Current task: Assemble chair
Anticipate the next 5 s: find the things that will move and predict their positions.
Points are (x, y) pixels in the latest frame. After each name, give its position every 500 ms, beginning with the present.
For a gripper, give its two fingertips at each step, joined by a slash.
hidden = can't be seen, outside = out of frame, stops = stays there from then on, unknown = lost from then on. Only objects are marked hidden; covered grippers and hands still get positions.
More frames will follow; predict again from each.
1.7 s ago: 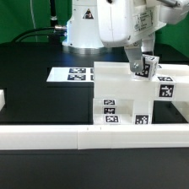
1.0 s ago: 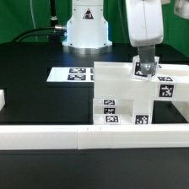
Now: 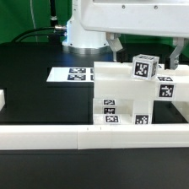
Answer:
white cube nut with tags: (145, 67) (144, 67) (139, 67) (138, 68) stops
white chair assembly: (146, 90) (146, 90) (141, 91) (139, 90) stops
gripper: (125, 62)/(166, 67) (133, 63)/(158, 66) (128, 64)/(144, 67) (131, 63)/(142, 67) (130, 63)/(132, 68) (135, 62)/(131, 67) (138, 62)/(131, 67) (138, 59)/(133, 68) (130, 61)/(142, 68) (124, 63)/(156, 69) (115, 67)/(155, 70)

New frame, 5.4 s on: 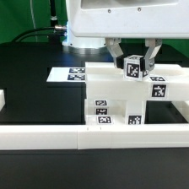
white cube nut with tags: (137, 68) (137, 68) (137, 68) (136, 68) (137, 68) (136, 68) (136, 68) (136, 68) (134, 68) (131, 67) (132, 68)
gripper: (126, 68)/(143, 69) (125, 67)/(137, 69) (127, 66)/(133, 69) (129, 65)/(126, 69) (134, 65)/(125, 69) (135, 64)/(126, 71) (127, 61)/(140, 70) (122, 63)/(154, 70) (120, 66)/(143, 69) (124, 66)/(138, 69) (126, 65)/(134, 69)

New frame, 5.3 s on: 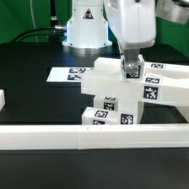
gripper: (128, 65)/(131, 70) (133, 65)/(126, 70) (136, 65)/(126, 71) (139, 55)/(142, 63) (133, 51)/(157, 57) (136, 48)/(175, 49) (137, 48)/(177, 50) (161, 50)/outside (149, 56)/(186, 54) (148, 64)/(180, 61) (141, 63)/(173, 60)

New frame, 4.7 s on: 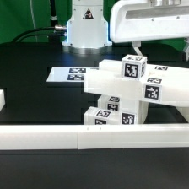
white cube nut with tags: hidden hidden hidden hidden hidden hidden hidden hidden hidden (139, 54) (141, 42)
gripper: (147, 64)/(179, 61) (136, 66)/(166, 63) (135, 68)/(165, 65) (136, 74)/(164, 73) (132, 76)/(160, 75) (131, 81)/(158, 82) (129, 84)/(156, 84) (136, 84)/(148, 84) (135, 82)/(147, 82) (130, 50)/(143, 49) (131, 47)/(145, 46)

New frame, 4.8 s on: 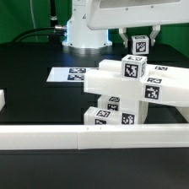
white cube nut with tags: (134, 67) (134, 67) (134, 67) (134, 67) (134, 67) (134, 67) (134, 67) (136, 67) (137, 67) (130, 67) (123, 67)
white cube nut with tags: (140, 45) (143, 38) (144, 43) (145, 48) (144, 49) (142, 49) (142, 50) (145, 51) (148, 53) (145, 53) (141, 55)
white chair assembly: (138, 90) (138, 90) (138, 90) (138, 90) (138, 90) (138, 90) (139, 90) (139, 90) (140, 90) (136, 90) (131, 90)
gripper: (132, 47)/(146, 46) (133, 41)/(149, 40) (134, 43)/(150, 42) (135, 52)/(151, 51) (135, 52)/(151, 51) (131, 51)/(147, 50) (133, 52)/(150, 51) (134, 54)/(150, 54) (139, 55)/(155, 55) (135, 56)/(152, 55) (129, 58)/(145, 57)

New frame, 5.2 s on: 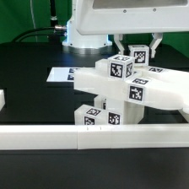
white cube nut with tags: (121, 67) (120, 67) (118, 67) (113, 67) (109, 67) stops
white cube nut with tags: (139, 56) (138, 56) (135, 56) (132, 56) (127, 56) stops
white chair assembly: (129, 90) (129, 90) (127, 90) (123, 90) (119, 90) stops
gripper: (129, 58)/(145, 57) (129, 58)/(145, 57) (128, 58)/(144, 58) (129, 58)/(142, 60) (128, 58)/(137, 61) (131, 58)/(133, 60) (126, 58)/(137, 62) (114, 56)/(142, 59) (110, 54)/(147, 55) (109, 58)/(147, 56) (119, 58)/(136, 57)

